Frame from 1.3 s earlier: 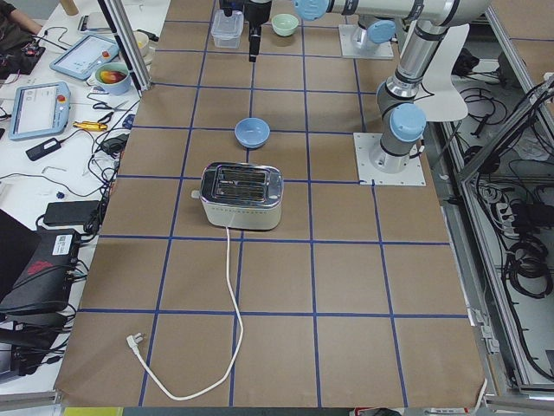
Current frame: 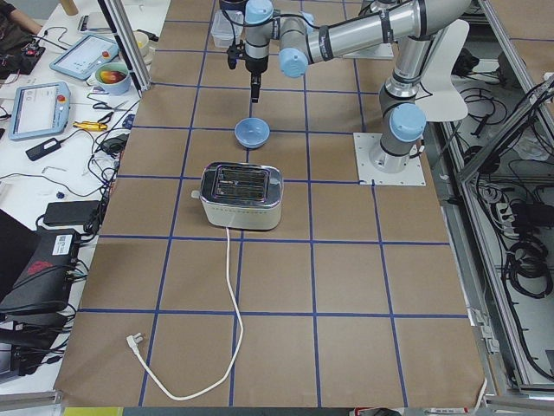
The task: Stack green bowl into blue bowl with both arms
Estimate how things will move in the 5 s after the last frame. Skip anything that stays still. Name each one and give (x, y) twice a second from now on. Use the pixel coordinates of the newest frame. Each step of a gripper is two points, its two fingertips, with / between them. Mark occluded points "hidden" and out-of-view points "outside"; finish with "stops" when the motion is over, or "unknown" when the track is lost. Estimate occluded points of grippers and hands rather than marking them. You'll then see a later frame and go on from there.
blue bowl: (252, 133) (252, 133) (254, 127) (259, 107) (265, 88) (266, 83) stops
green bowl: (285, 24) (285, 24) (285, 24) hidden hidden hidden hidden hidden (261, 36) (263, 48) (265, 62)
left gripper: (255, 102)/(255, 97) (255, 118)/(255, 112) (256, 122)/(256, 116) (259, 100)/(259, 96) (262, 79)/(262, 76) (255, 75)/(255, 72) (244, 75)/(244, 71) (249, 73)/(250, 69) (257, 71)/(258, 66) (256, 66)/(257, 62) (254, 61)/(254, 57)
right gripper: outside outside outside outside outside outside outside outside (262, 28)/(262, 25) (264, 40)/(264, 37) (267, 55)/(267, 52)

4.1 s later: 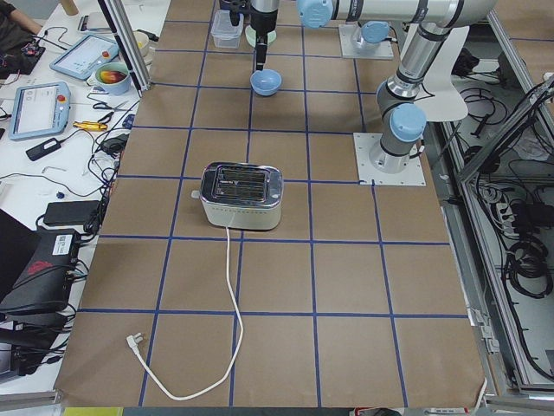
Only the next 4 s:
green bowl: (261, 36) (263, 50) (265, 64) (267, 76) stops
left gripper: (259, 70)/(260, 66) (256, 65)/(257, 61) (253, 60)/(254, 56) (251, 56)/(251, 52) stops
right gripper: (262, 28)/(262, 25) (265, 43)/(265, 40) (267, 57)/(267, 54) (267, 66)/(267, 63) (258, 51)/(258, 47) outside outside outside outside

